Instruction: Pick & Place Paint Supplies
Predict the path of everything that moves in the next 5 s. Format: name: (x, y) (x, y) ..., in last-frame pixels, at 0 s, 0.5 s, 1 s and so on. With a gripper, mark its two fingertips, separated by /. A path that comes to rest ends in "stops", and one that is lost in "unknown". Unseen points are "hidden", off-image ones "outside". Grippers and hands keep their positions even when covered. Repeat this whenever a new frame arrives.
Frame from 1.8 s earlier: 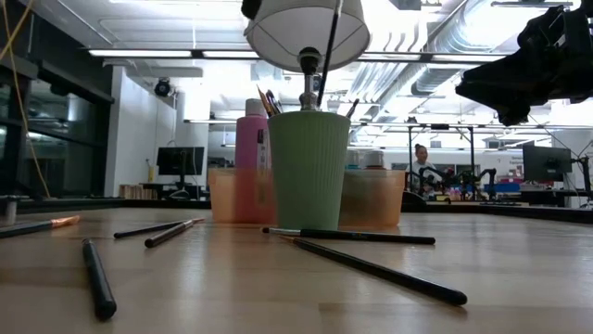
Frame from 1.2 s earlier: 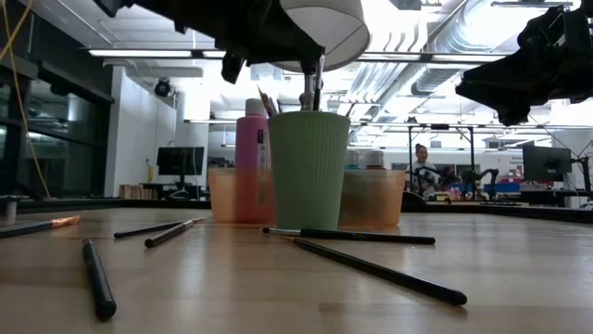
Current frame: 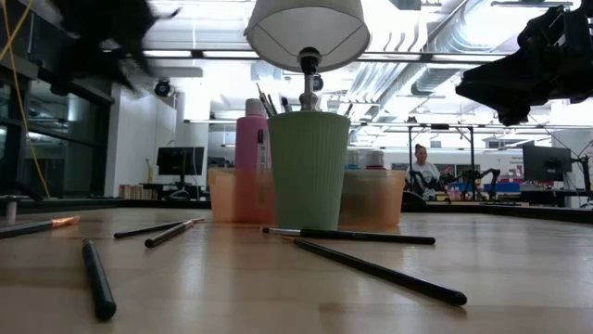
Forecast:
large paintbrush with orange bristles: (20, 229) (20, 229) (20, 229) (20, 229) (20, 229) (19, 230) (6, 226) (68, 158) (202, 35) (277, 7) (303, 43)
robot's left gripper: (153, 74)/(166, 59) (86, 116)/(105, 110) (64, 162)/(104, 164) (56, 188)/(98, 195) (53, 197)/(84, 203) (60, 199)/(72, 201) (66, 201)/(67, 201) (152, 137)/(152, 137) outside outside outside

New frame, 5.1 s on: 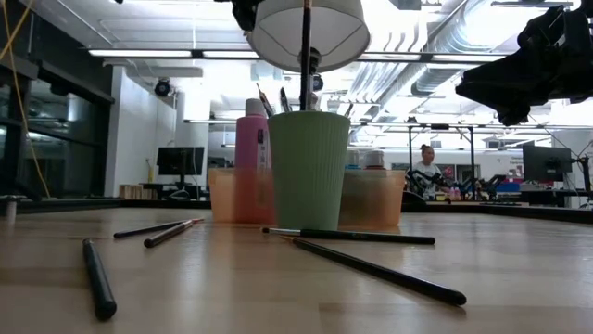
large paintbrush with orange bristles: (307, 52) (306, 71) (305, 91) (311, 107) (318, 121) (325, 136) stops
robot's left gripper: outside outside (326, 8)/(326, 6) (324, 16)/(325, 7) (301, 20)/(303, 9) (215, 84)/(223, 71) (179, 123)/(191, 116) (186, 144)/(198, 132) (182, 159)/(188, 151) (191, 168)/(192, 168) (200, 188)/(200, 188)

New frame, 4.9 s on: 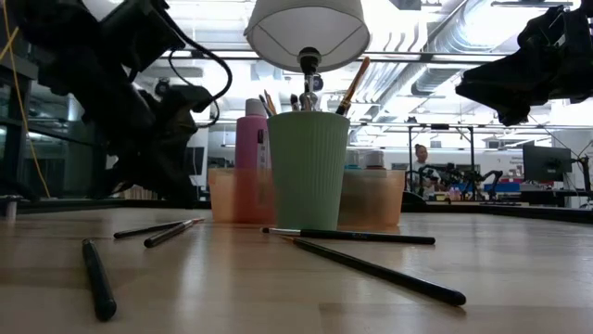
thin black paintbrush: (157, 227) (149, 227) (136, 227) (128, 227) (119, 228) (96, 228) (95, 228) (110, 228) (126, 228) (136, 228) (143, 228)
black brush with silver ferrule: (170, 233) (158, 232) stops
robot's left gripper: (200, 184)/(200, 183) (195, 202)/(195, 202) (174, 205)/(174, 205) (163, 203)/(163, 203) (158, 202)/(158, 202) (157, 154)/(157, 154) (136, 149)/(150, 141) (123, 156)/(153, 148) (151, 183)/(180, 178) (145, 204)/(175, 202) (144, 206)/(167, 205)

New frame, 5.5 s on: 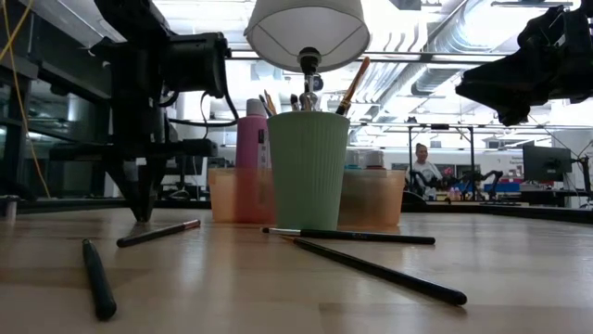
thin black paintbrush: (142, 226) (83, 224) (88, 183) (167, 96) (243, 32) (302, 27) (298, 79) (297, 120) (300, 147) (301, 158) (301, 158)
robot's left gripper: (145, 206)/(148, 206) (146, 205)/(146, 205) (149, 159)/(149, 159) (219, 41)/(219, 41) outside outside outside (316, 14)/(317, 1) (264, 31)/(269, 9) (169, 134)/(187, 121) (180, 181)/(202, 170)

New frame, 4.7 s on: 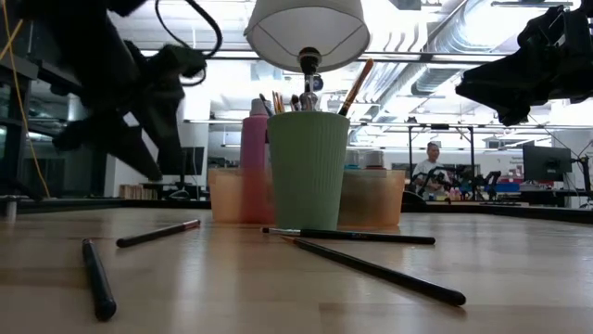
black brush with silver ferrule: (158, 233) (157, 233) (156, 233) (156, 233) (155, 233) (130, 230) (90, 226) (87, 183) (101, 121) (163, 46) hidden
black brush with white lettering: (97, 277) (97, 277) (97, 277) (97, 277) (97, 277) (90, 274) (71, 275) (93, 291) (131, 306) (177, 309) (164, 308)
robot's left gripper: (168, 156)/(188, 144) (181, 194)/(203, 184) (187, 203)/(210, 194) (166, 221)/(190, 217) (143, 230)/(163, 230) (136, 232)/(143, 232) (136, 233)/(136, 233) (149, 189)/(149, 189) (176, 88)/(176, 88) outside outside

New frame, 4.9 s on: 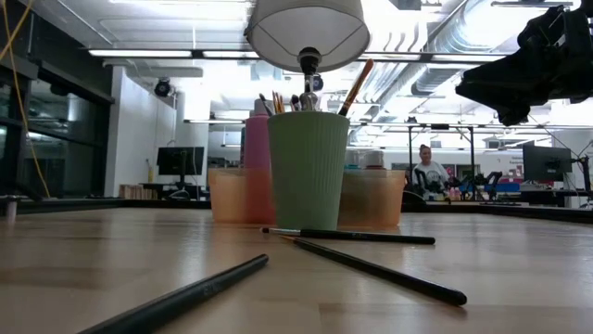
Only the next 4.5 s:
black brush with silver ferrule: hidden (315, 50) (311, 129) (311, 151) stops
black brush with white lettering: (167, 308) (152, 308) (157, 308) stops
robot's left gripper: outside outside (349, 14)/(349, 9) (331, 0)/outside outside outside outside outside (179, 111)/outside (77, 198)/outside

